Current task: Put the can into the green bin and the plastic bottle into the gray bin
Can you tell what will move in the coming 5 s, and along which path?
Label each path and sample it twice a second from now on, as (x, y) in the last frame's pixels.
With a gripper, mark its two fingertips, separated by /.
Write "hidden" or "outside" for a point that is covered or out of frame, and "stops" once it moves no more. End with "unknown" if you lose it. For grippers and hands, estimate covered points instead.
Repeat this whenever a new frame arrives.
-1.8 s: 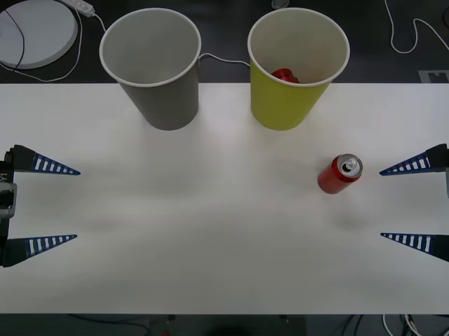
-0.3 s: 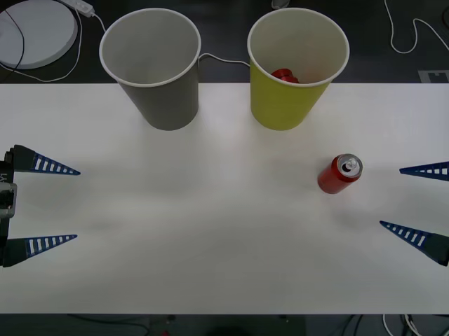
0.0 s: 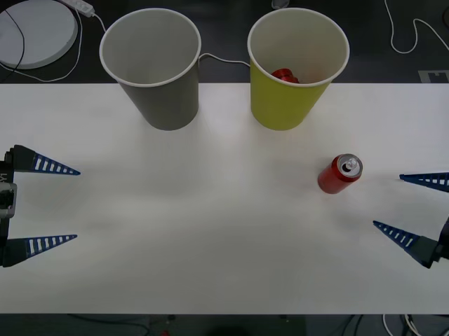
robot's right gripper: (377, 223)/(401, 179) (366, 223)/(396, 189) (359, 220)/(394, 194) (351, 215)/(389, 196) (341, 211)/(385, 200) (332, 209)/(375, 202) (325, 200)/(366, 194) (317, 188)/(358, 181) (313, 176)/(353, 171) (314, 168)/(354, 163) (326, 166)/(342, 164)

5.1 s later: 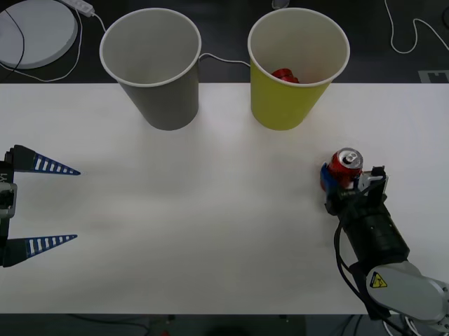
red soda can: (342, 171) (345, 170) (360, 165) (387, 162) (420, 165) (433, 151) (443, 113) (434, 55) (410, 14) (369, 4) (339, 11)
robot's right gripper: (327, 166)/(340, 164) (331, 164)/(341, 163) (343, 161)/(353, 158) (366, 158)/(375, 153) (399, 168)/(407, 162) (409, 156)/(417, 153) (426, 119)/(434, 117) (426, 60)/(435, 58) (389, 20)/(399, 17) (344, 14)/(354, 10) (309, 23)/(319, 18)

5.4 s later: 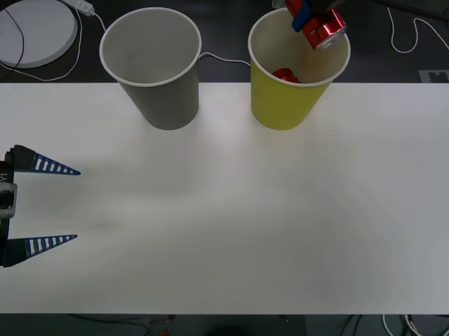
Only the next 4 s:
red soda can: (315, 17) (295, 61) stops
robot's right gripper: (301, 28)/(311, 22) (290, 31)/(327, 7) (310, 11)/outside (335, 4)/outside (365, 50)/(396, 11) (387, 114)/(416, 69) (403, 160)/(428, 110) (419, 194)/(440, 140) (429, 229)/(438, 171)

